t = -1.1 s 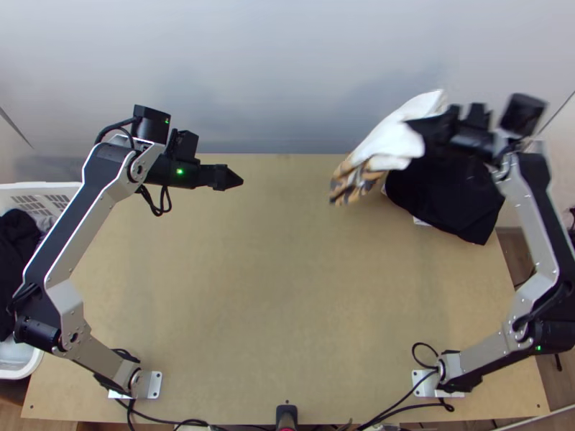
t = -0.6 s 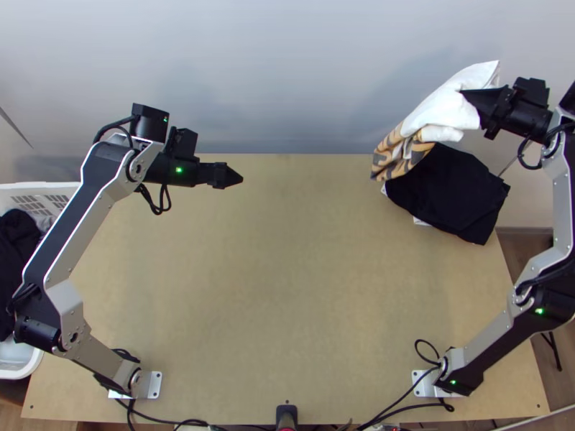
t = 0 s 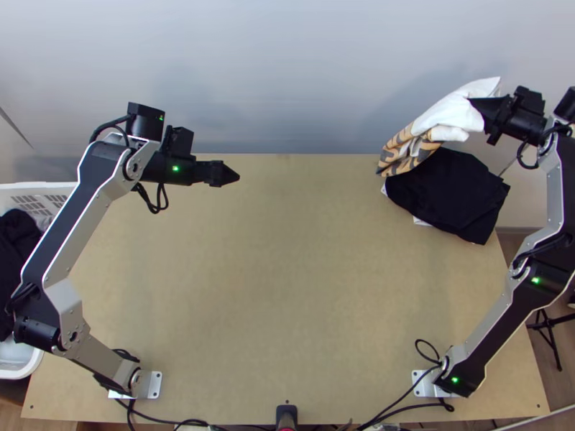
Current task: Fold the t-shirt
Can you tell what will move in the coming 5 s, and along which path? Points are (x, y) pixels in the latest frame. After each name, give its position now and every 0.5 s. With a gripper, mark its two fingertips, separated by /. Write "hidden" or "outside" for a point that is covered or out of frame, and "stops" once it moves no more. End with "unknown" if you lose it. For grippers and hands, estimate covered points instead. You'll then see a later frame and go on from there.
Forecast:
white t-shirt with orange print: (438, 127) (450, 133) (458, 141) (449, 152) (453, 162) (457, 173) stops
robot's left gripper: (216, 178)/(240, 179) (215, 178)/(239, 179) (218, 177)/(241, 178) (214, 175)/(238, 177) (208, 173)/(232, 174) (207, 170)/(230, 171) (204, 167)/(227, 168) (201, 165)/(225, 166) (202, 164)/(226, 164) (194, 156)/(219, 157) (130, 104)/(166, 101)
robot's right gripper: (463, 100)/(461, 103) (493, 109)/(491, 113) (498, 122)/(496, 126) (480, 135)/(478, 138) (500, 134)/(498, 163) (537, 167)/(562, 190) (493, 124)/(531, 131) (469, 156)/(502, 163) (490, 135)/(526, 145) (454, 131)/(488, 137) (475, 110)/(515, 116)

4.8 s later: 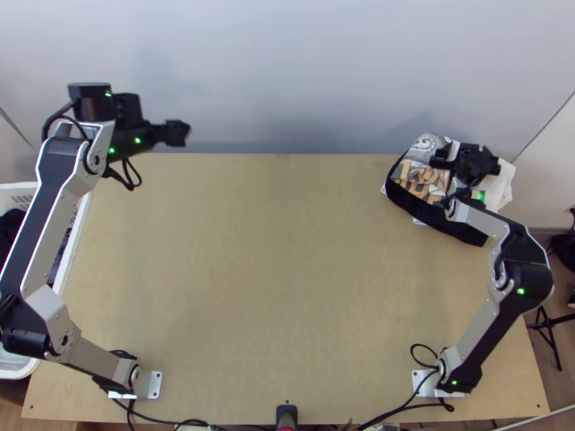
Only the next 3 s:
robot's left gripper: (159, 127)/(190, 126) (78, 91)/(120, 82) outside/(26, 125) outside/(44, 223) (63, 253)/(103, 243) (92, 264)/(127, 256) (94, 265)/(129, 257)
robot's right gripper: (452, 139)/(487, 143) (525, 66)/outside outside (534, 250)/outside (447, 245)/(488, 247) (427, 256)/(464, 258) (426, 257)/(463, 259)

